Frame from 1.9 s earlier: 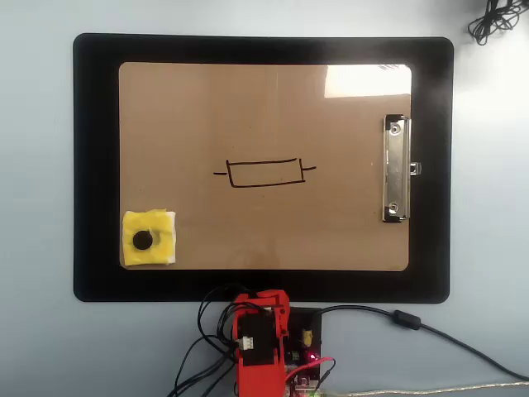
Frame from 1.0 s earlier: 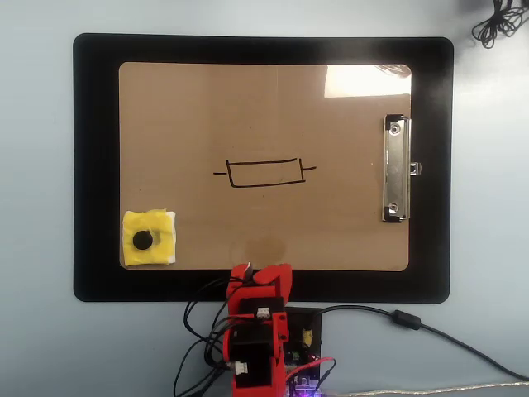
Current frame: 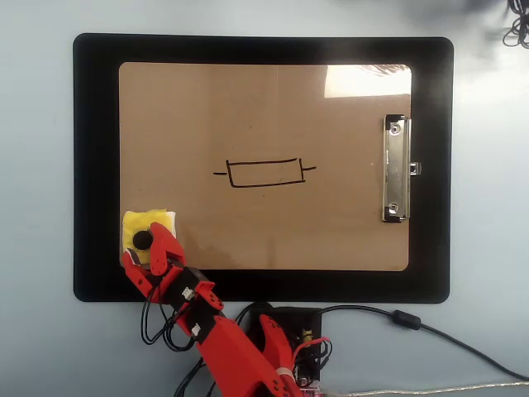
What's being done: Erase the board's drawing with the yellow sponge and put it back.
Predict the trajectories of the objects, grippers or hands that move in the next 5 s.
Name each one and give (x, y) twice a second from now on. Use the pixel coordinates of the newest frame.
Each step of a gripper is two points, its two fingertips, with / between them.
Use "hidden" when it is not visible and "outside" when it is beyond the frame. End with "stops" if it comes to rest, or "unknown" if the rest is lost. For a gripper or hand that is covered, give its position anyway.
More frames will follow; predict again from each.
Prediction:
yellow sponge with black knob: (149, 237) (147, 240) (162, 239) (240, 232) (266, 214) (277, 195) (287, 176) (289, 196) (300, 164) (279, 200) (278, 203)
red robot gripper: (127, 251)/(153, 224) (127, 245)/(146, 225) (143, 230)/(157, 218) (229, 211)/(243, 209) (260, 193)/(274, 193) (272, 174)/(286, 176) (285, 156)/(298, 159) (288, 176)/(301, 180) (300, 145)/(312, 148) (277, 180)/(290, 182) (275, 184)/(288, 186)

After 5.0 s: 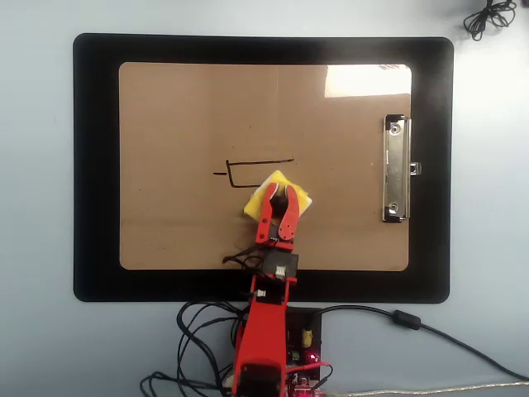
yellow sponge with black knob: (278, 203) (271, 203) (258, 193) (242, 176) (232, 180) (227, 199) (204, 166) (221, 160) (231, 155) (238, 188) (230, 204)
red robot gripper: (275, 184)/(288, 186) (267, 185)/(280, 186) (252, 175)/(266, 175) (233, 158)/(247, 157) (222, 163)/(236, 161) (215, 182)/(229, 179) (191, 149)/(204, 145) (210, 144)/(224, 141) (221, 137)/(235, 135) (229, 169)/(243, 167) (220, 186)/(234, 184)

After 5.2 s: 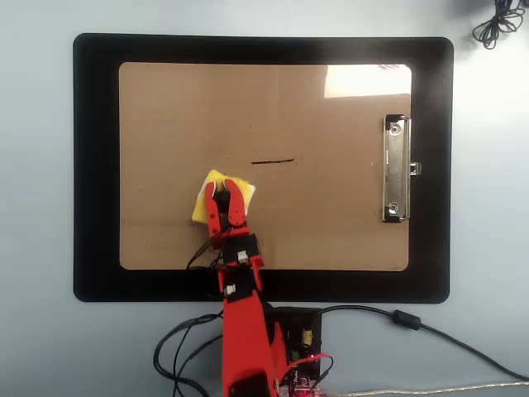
yellow sponge with black knob: (223, 199) (207, 170) (261, 187) (279, 159) (295, 171) (236, 170) (269, 174) (208, 205) (156, 229) (147, 233) (148, 234)
red robot gripper: (212, 183)/(226, 180) (194, 151)/(208, 148) (256, 167)/(270, 168) (277, 139)/(290, 141) (293, 150)/(307, 153) (226, 152)/(241, 151) (264, 155)/(278, 155) (195, 187)/(209, 183) (138, 212)/(152, 204) (117, 219)/(140, 207) (160, 249)/(182, 239)

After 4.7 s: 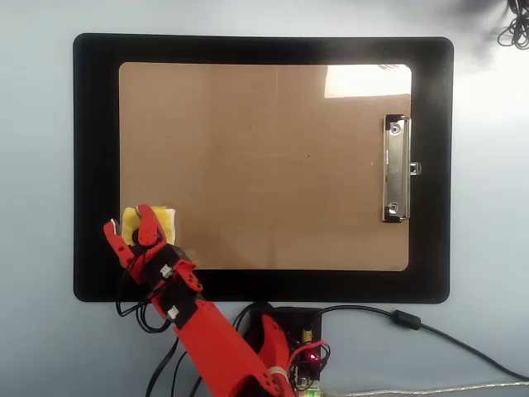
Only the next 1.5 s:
red robot gripper: (110, 222)/(140, 207) (194, 267)/(211, 260) (248, 294)/(256, 293) (255, 295)/(263, 294)

